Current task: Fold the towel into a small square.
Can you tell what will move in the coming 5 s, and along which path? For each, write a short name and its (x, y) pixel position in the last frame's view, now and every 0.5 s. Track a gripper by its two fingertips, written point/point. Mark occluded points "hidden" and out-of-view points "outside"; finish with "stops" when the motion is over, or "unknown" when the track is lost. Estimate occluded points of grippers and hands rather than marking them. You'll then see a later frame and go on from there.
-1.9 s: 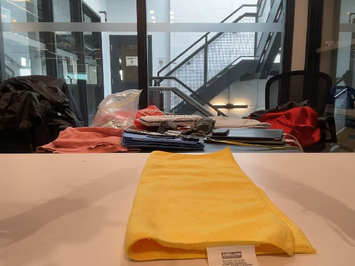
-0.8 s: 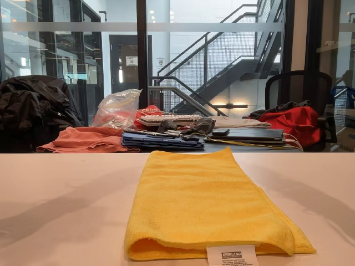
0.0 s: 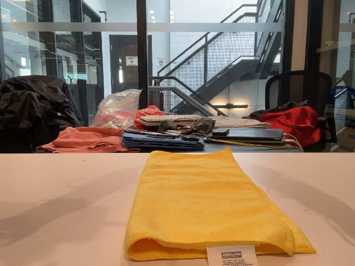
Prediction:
left gripper: outside outside outside (101, 37)/(106, 30) (73, 99)/(94, 83) (98, 145)/(124, 133) (125, 204)/(160, 197) (132, 232)/(171, 229) (117, 246)/(158, 242) (118, 250)/(155, 245) (132, 207)/(153, 199)
right gripper: outside outside outside (268, 20)/(284, 38) (263, 95)/(287, 105) (301, 154)/(332, 154) (320, 149)/(346, 151) (328, 146)/(354, 149) stops

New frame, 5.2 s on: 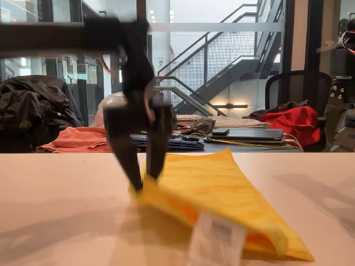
yellow towel: (213, 202) (185, 173) (177, 166) (179, 166) (184, 170) (186, 175) stops
left gripper: (138, 190)/(153, 180) (164, 98)/(169, 87) (159, 109)/(161, 101) (159, 119)/(161, 112) (158, 136)/(161, 130) (162, 136)/(177, 106) (132, 116)/(157, 86) (94, 38)/(114, 17) outside outside outside
right gripper: (329, 144)/(354, 147) (334, 146)/(354, 149) (332, 146)/(354, 149) (334, 146)/(354, 149) (332, 147)/(354, 150) (343, 155)/(354, 157) (342, 147)/(354, 151) (311, 76)/(336, 96) outside outside outside

